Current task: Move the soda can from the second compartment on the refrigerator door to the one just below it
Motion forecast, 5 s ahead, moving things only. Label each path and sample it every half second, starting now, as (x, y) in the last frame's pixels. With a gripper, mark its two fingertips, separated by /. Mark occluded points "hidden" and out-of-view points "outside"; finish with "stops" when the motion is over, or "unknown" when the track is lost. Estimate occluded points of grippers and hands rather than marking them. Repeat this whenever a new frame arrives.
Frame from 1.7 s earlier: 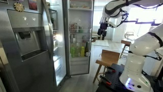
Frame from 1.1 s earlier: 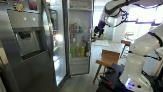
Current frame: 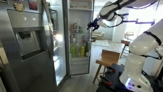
gripper: (93, 31)/(88, 30) (91, 29)/(86, 28) (89, 27)/(84, 26) (86, 25)/(81, 24) (84, 25)/(79, 24) (84, 25)/(79, 24) (86, 25)/(82, 24) (90, 25)/(85, 25) (89, 26)/(84, 26) (86, 27)/(81, 26) (85, 28)/(80, 27)

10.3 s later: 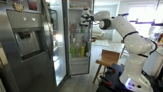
green soda can: (83, 29) (83, 30) (83, 30) (84, 29) (84, 29) (83, 29) (82, 29) (81, 27) (80, 26) (80, 23) (80, 22)
gripper: (86, 27)/(81, 27) (86, 28)/(81, 28) (86, 27)/(82, 27) (87, 28)/(82, 27) (86, 28)/(83, 27) (86, 28)/(82, 27) (83, 28)/(80, 27) (82, 26)/(79, 25) (82, 23)/(79, 23) (82, 21)/(79, 21) (82, 20)/(78, 20)

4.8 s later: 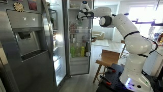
green soda can: (80, 22) (80, 23) (80, 23) (82, 23) (86, 24) (89, 28) (90, 31) (90, 32) (90, 29) stops
gripper: (82, 20)/(78, 20) (82, 20)/(78, 20) (82, 20)/(78, 20) (83, 21)/(80, 20) (88, 21)/(84, 21) (91, 25)/(87, 25) (93, 30)/(90, 29) (93, 30)/(89, 29) (92, 26)/(88, 26) stops

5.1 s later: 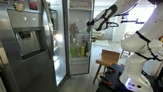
green soda can: (89, 29) (89, 30) (88, 31) (87, 32) (86, 31) (84, 28) (85, 25) (84, 20) (84, 21) (85, 23) (85, 28)
gripper: (91, 26)/(87, 26) (91, 26)/(87, 26) (91, 29)/(87, 29) (90, 31)/(86, 31) (87, 28)/(83, 28) (86, 25)/(82, 24) (88, 23)/(84, 23) (87, 16)/(84, 15) (87, 17)/(84, 15) (87, 19)/(84, 18) (87, 24)/(84, 24)

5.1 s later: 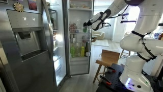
green soda can: (85, 29) (86, 30) (86, 32) (87, 34) (87, 35) (86, 37) (85, 37) (83, 36) (82, 36) stops
gripper: (87, 26)/(84, 26) (87, 27)/(84, 28) (88, 29)/(85, 30) (88, 31)/(85, 31) (89, 32)/(86, 33) (88, 34)/(85, 35) (86, 34)/(84, 34) (85, 34)/(82, 34) (84, 34)/(82, 35) (84, 36)/(82, 36) (84, 36)/(82, 36)

